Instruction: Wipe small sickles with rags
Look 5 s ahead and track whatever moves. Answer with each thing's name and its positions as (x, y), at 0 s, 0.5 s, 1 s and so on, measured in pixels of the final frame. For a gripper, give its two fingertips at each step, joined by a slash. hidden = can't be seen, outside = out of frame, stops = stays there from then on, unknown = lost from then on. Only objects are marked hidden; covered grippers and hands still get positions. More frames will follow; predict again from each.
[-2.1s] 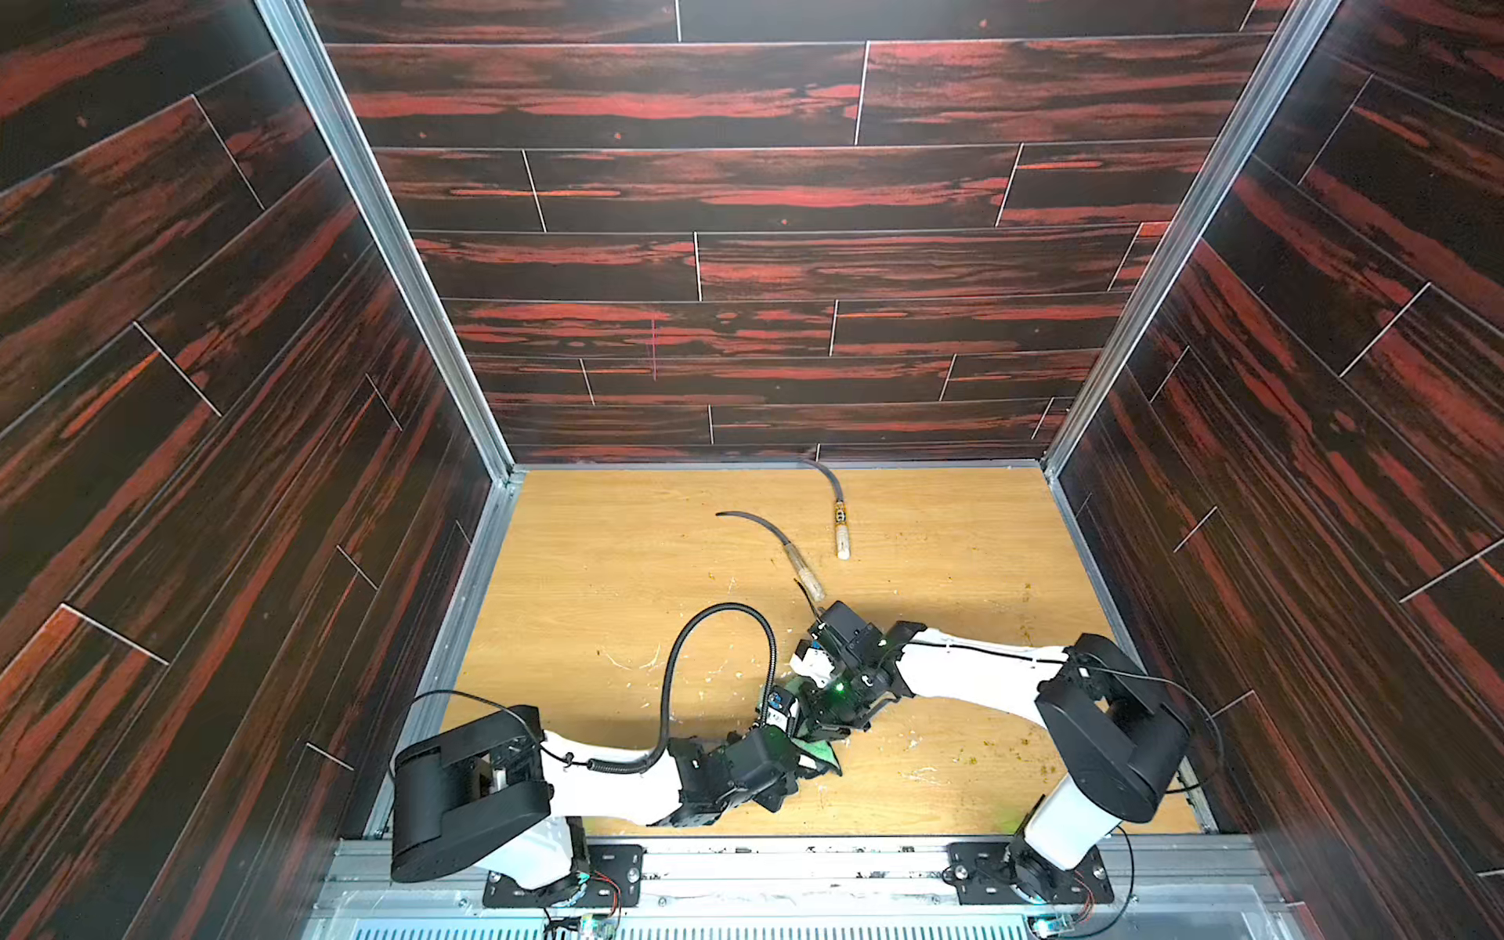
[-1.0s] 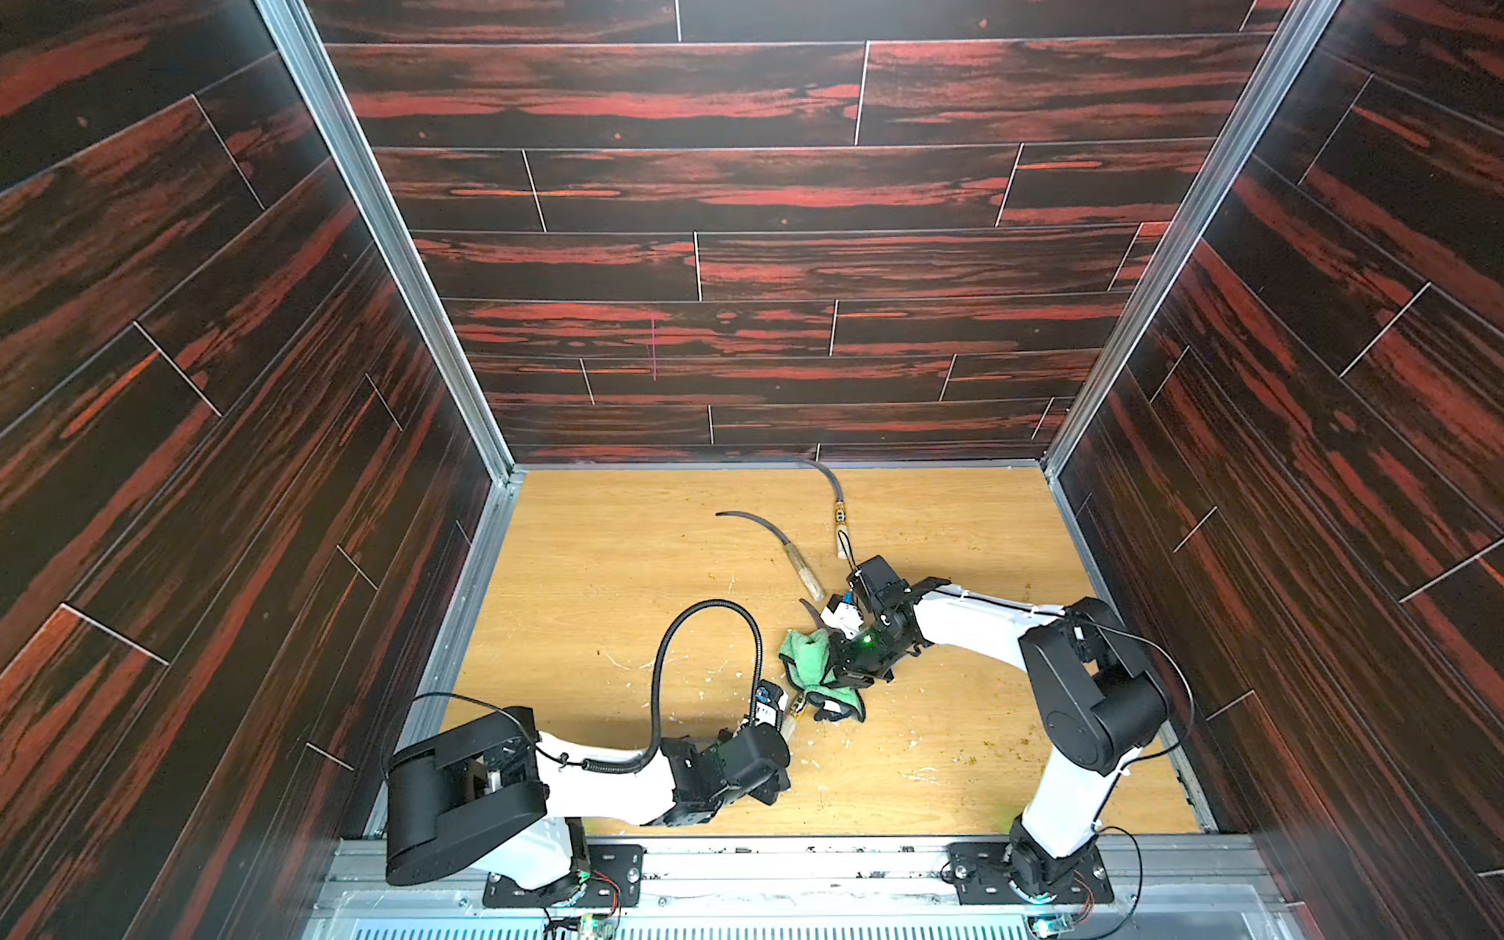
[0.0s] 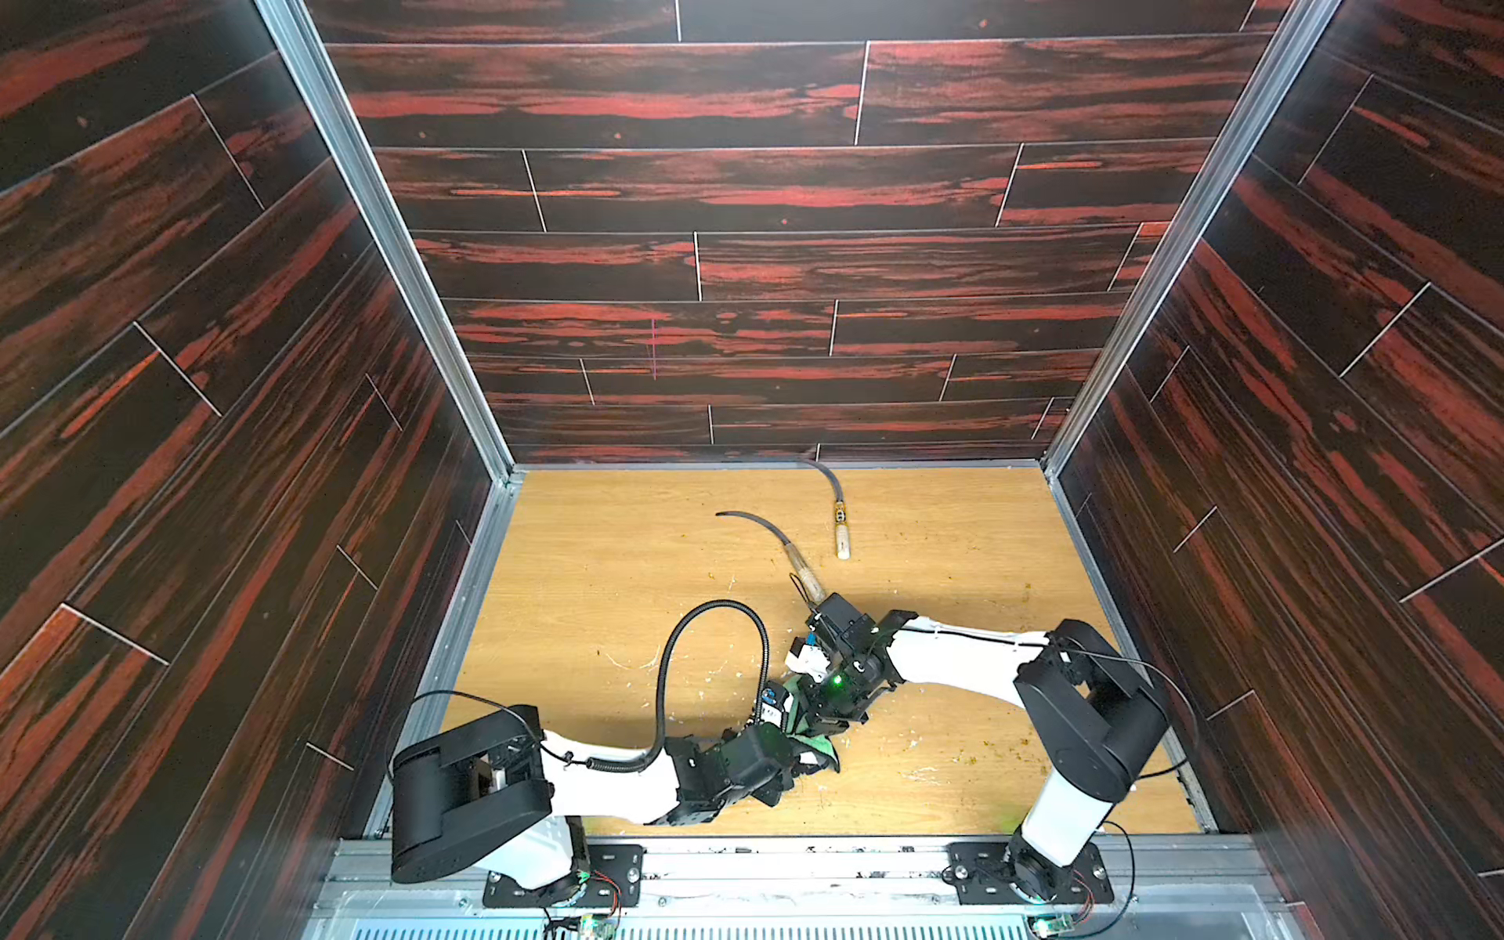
green rag: (808, 721) (813, 700) (828, 662) (844, 621) (866, 618) (880, 626) (869, 637) (839, 673) (827, 691) (827, 679) (838, 640)
small sickle with yellow-labelled handle: hidden (801, 689) (804, 688) (811, 690) (814, 687) (816, 689) (817, 689) (815, 693) hidden (825, 700) (829, 702)
left gripper: (775, 745)/(790, 752) (770, 746)/(784, 753) (767, 748)/(781, 755) (770, 750)/(784, 757) (781, 745)/(800, 756) (806, 723)/(831, 739) (810, 713)/(830, 727) (798, 731)/(814, 740) (801, 740)/(818, 750) stops
right gripper: (804, 712)/(813, 719) (813, 694)/(822, 701) (830, 660)/(835, 668) (838, 626)/(841, 635) (859, 623)/(861, 630) (871, 633)/(874, 640) (863, 644)/(866, 651) (835, 675)/(840, 682) (828, 685)/(835, 692) (832, 677)/(839, 684) (848, 635)/(856, 642)

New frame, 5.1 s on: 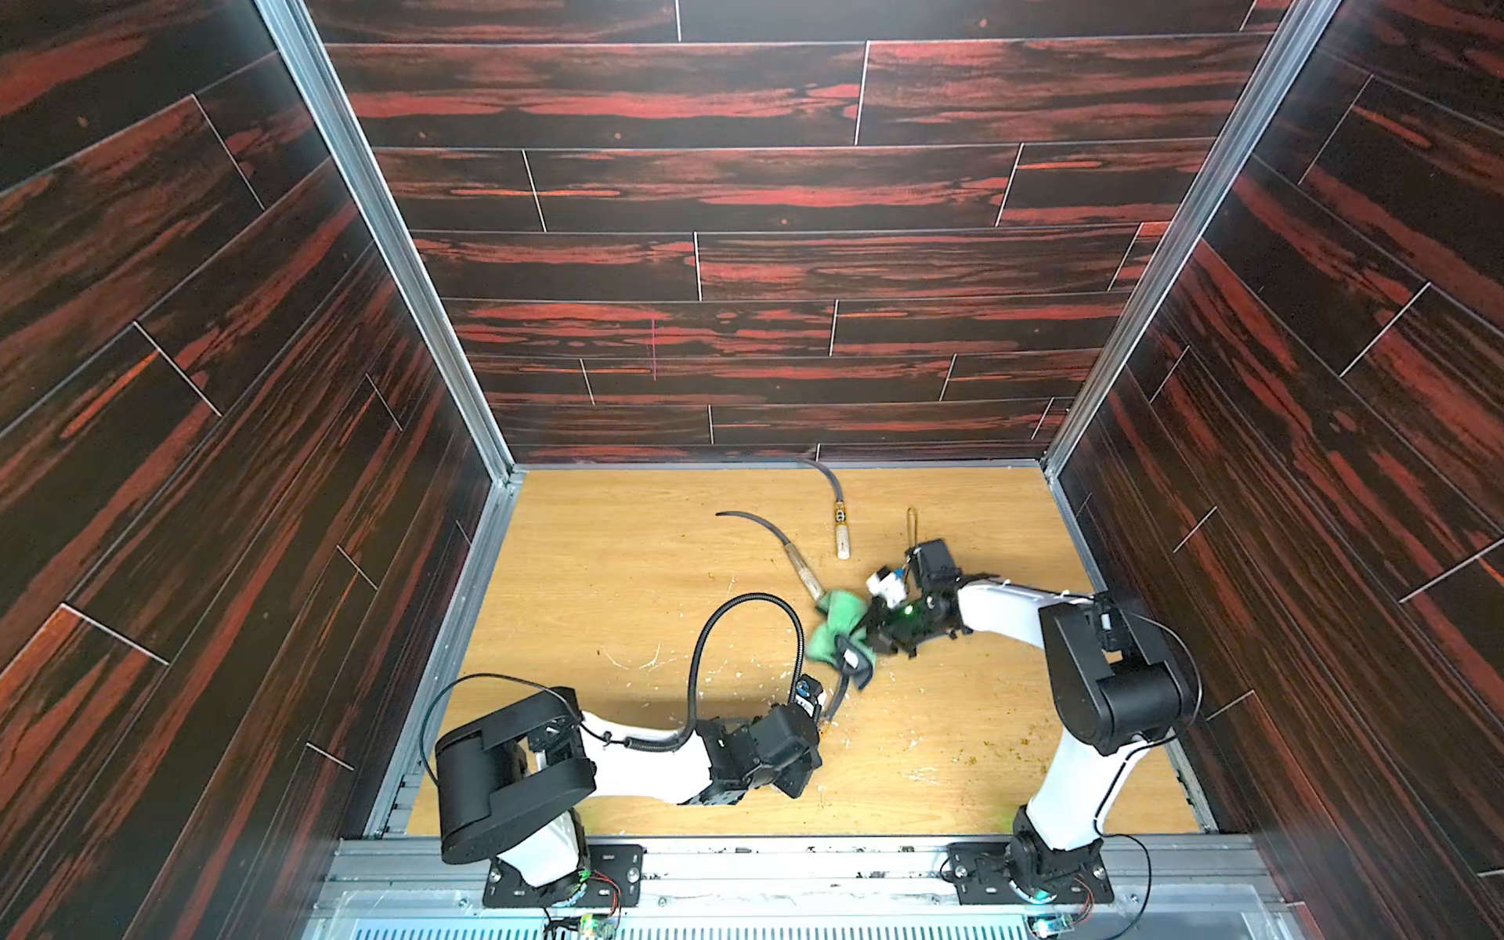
green rag: (839, 634) (863, 599) (854, 635) (840, 672) (853, 624) (862, 643) (846, 689) (841, 664) (841, 623) (867, 594) (911, 587)
left gripper: (801, 743)/(818, 752) (801, 745)/(815, 754) (800, 744)/(815, 753) (799, 743)/(815, 752) (802, 745)/(816, 754) (804, 745)/(818, 755) (804, 746)/(818, 755) (801, 745)/(815, 754) (806, 753)/(822, 762) (820, 757)/(839, 770) (842, 741)/(864, 754)
right gripper: (851, 630)/(858, 637) (873, 596)/(878, 603) (861, 631)/(867, 638) (845, 667)/(852, 674) (856, 618)/(863, 625) (858, 642)/(863, 649) (848, 683)/(855, 690) (846, 658)/(853, 665) (846, 620)/(853, 627) (865, 596)/(870, 603) (905, 592)/(909, 599)

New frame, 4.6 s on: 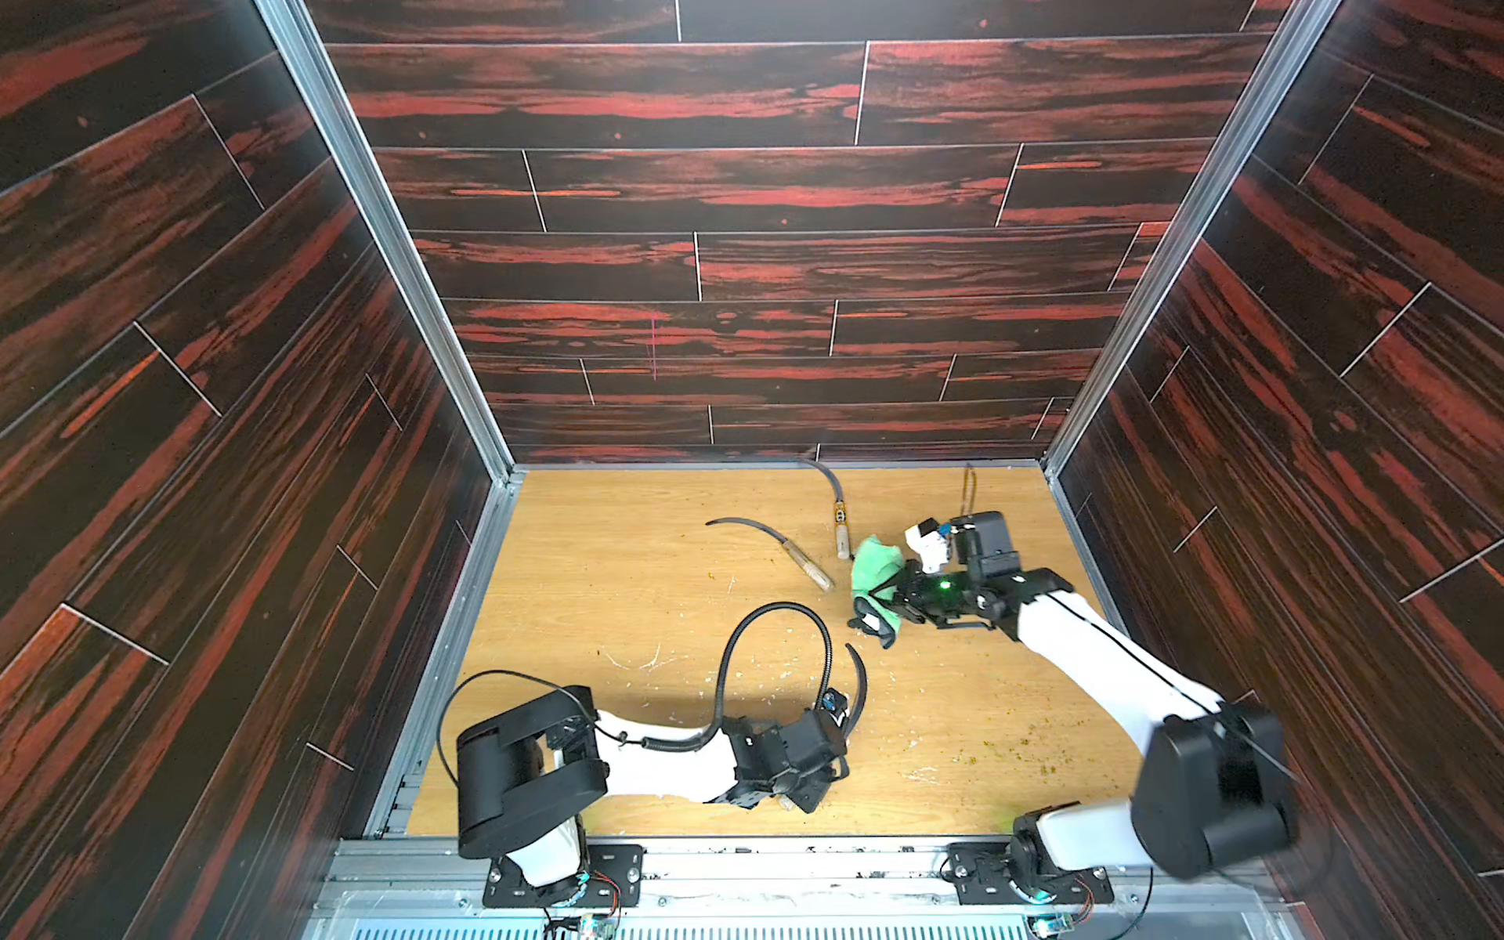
green rag: (877, 587) (924, 587) (937, 589) (927, 577) (899, 559) (866, 548) (845, 559) (847, 586) (850, 614) (853, 613) (856, 592)
small sickle with yellow-labelled handle: (848, 717) (844, 721) (832, 704) (813, 636) (823, 600) (838, 580) (840, 569) (832, 557) stops
left gripper: (825, 757)/(844, 771) (848, 736)/(872, 747) (837, 714)/(856, 726) (817, 665)/(829, 673) (828, 625)/(836, 632) (843, 599)/(850, 606) (845, 587)/(852, 595) (835, 576)/(842, 584) stops
right gripper: (872, 590)/(877, 597) (917, 592)/(921, 599) (928, 594)/(931, 601) (917, 583)/(920, 590) (891, 566)/(894, 573) (861, 556)/(863, 563) (841, 567)/(843, 574) (840, 593)/(842, 600) (839, 619)/(842, 626) (838, 617)/(840, 624) (837, 595)/(840, 602)

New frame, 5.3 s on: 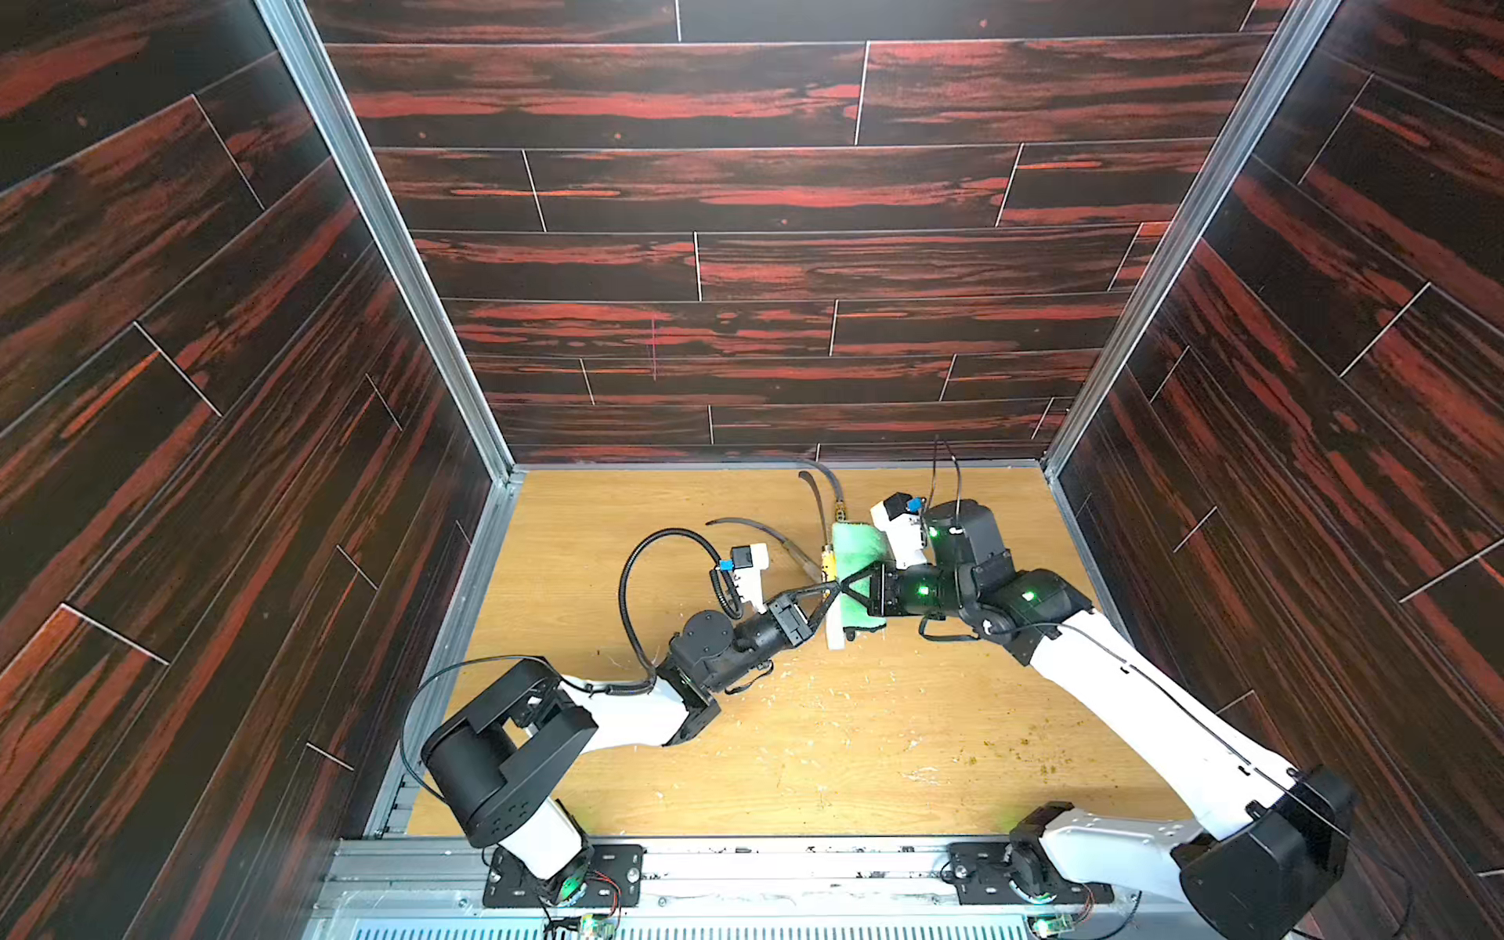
green rag: (858, 578) (860, 605) (854, 591) (853, 573) (850, 600) (848, 590) (837, 581) (837, 629) (854, 655) (859, 660) (856, 673)
small sickle with yellow-labelled handle: (830, 562) (829, 552) (832, 562) (831, 573) (817, 550) (817, 546) (812, 546) (809, 537) (794, 551) (776, 583) (768, 604)
left gripper: (832, 583)/(839, 590) (828, 572)/(835, 580) (831, 582)/(838, 591) (834, 595)/(841, 602) (821, 571)/(828, 578) (821, 567)/(828, 574) (817, 567)/(824, 574) (814, 558)/(821, 565) (799, 573)/(807, 580) (781, 606)/(789, 614) (773, 625)/(780, 634)
right gripper: (839, 580)/(841, 587) (840, 610)/(842, 617) (836, 596)/(839, 603) (838, 578)/(841, 585) (838, 605)/(840, 612) (835, 595)/(837, 603) (826, 589)/(828, 596) (829, 638)/(831, 645) (845, 662)/(849, 669) (851, 666)/(857, 674) (844, 675)/(855, 683)

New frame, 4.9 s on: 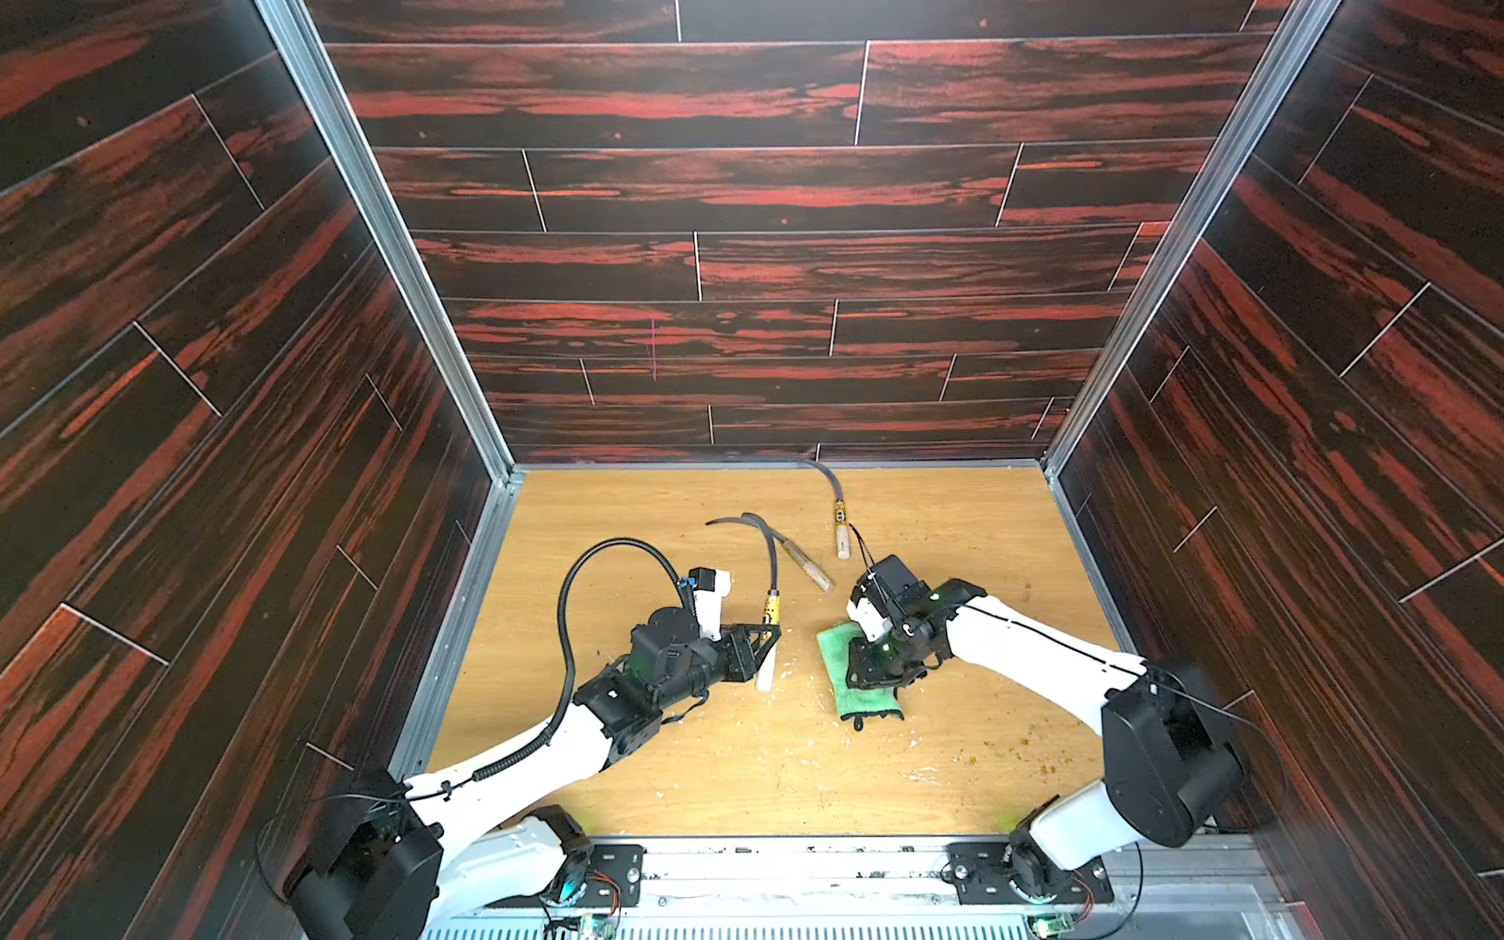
left gripper: (773, 625)/(780, 634) (773, 625)/(780, 634) (780, 623)/(787, 632) (781, 623)/(790, 630) (784, 622)/(793, 629) (790, 618)/(799, 625) (795, 618)/(802, 625) (796, 618)/(804, 626) (794, 617)/(807, 626) (795, 616)/(812, 624) (799, 618)/(821, 627)
right gripper: (848, 677)/(855, 684) (832, 670)/(855, 679) (839, 672)/(862, 681) (825, 667)/(850, 679) (823, 645)/(844, 661) (802, 603)/(824, 623) (792, 597)/(805, 615) (786, 595)/(794, 607) stops

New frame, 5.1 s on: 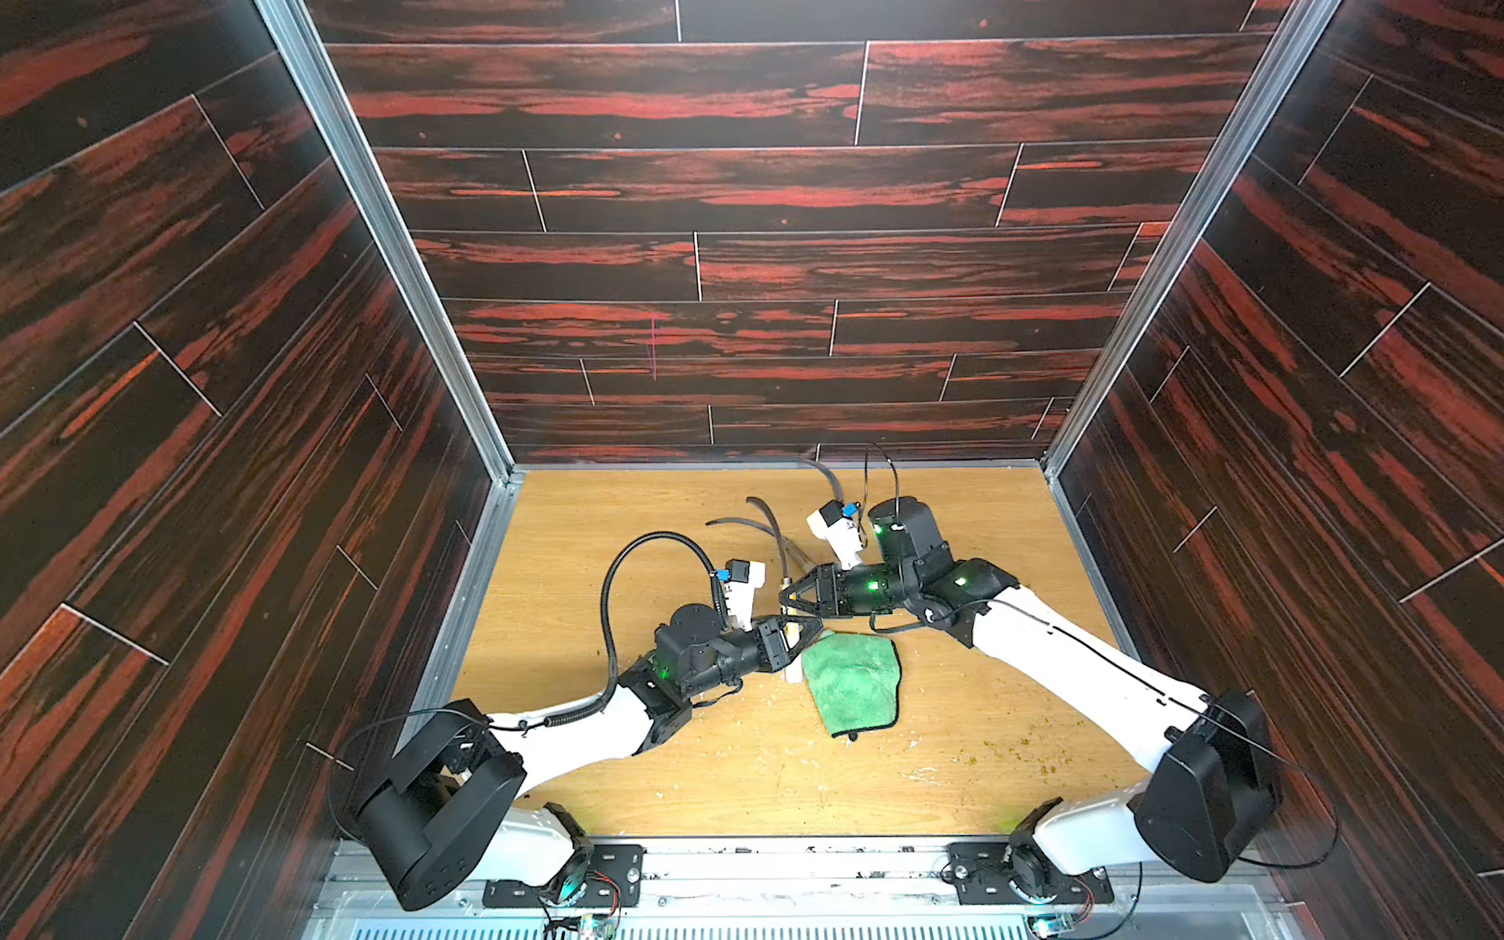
green rag: (851, 684) (851, 684) (851, 684) (852, 684) (850, 671) (842, 642) (824, 621) (811, 621) (810, 599) (818, 571) (839, 544)
small sickle with yellow-labelled handle: (783, 590) (777, 595) (772, 610) (763, 628) (755, 638) (758, 643) (774, 635) (781, 645) (790, 661) (796, 673) (809, 660)
left gripper: (799, 618)/(823, 627) (792, 621)/(815, 631) (787, 637)/(807, 646) (783, 658)/(797, 666) (778, 667)/(790, 674) (779, 671)/(793, 679) (790, 663)/(804, 675) (790, 673)/(813, 685) (791, 691)/(815, 706) (789, 712)/(808, 728) (796, 712)/(815, 724)
right gripper: (780, 595)/(785, 604) (786, 590)/(797, 610) (814, 615)/(832, 634) (824, 670)/(845, 680) (826, 669)/(843, 674) (833, 643)/(840, 650) (815, 625)/(819, 632) (801, 626)/(806, 633) (800, 602)/(804, 609) (807, 575)/(812, 582) (829, 547)/(834, 554)

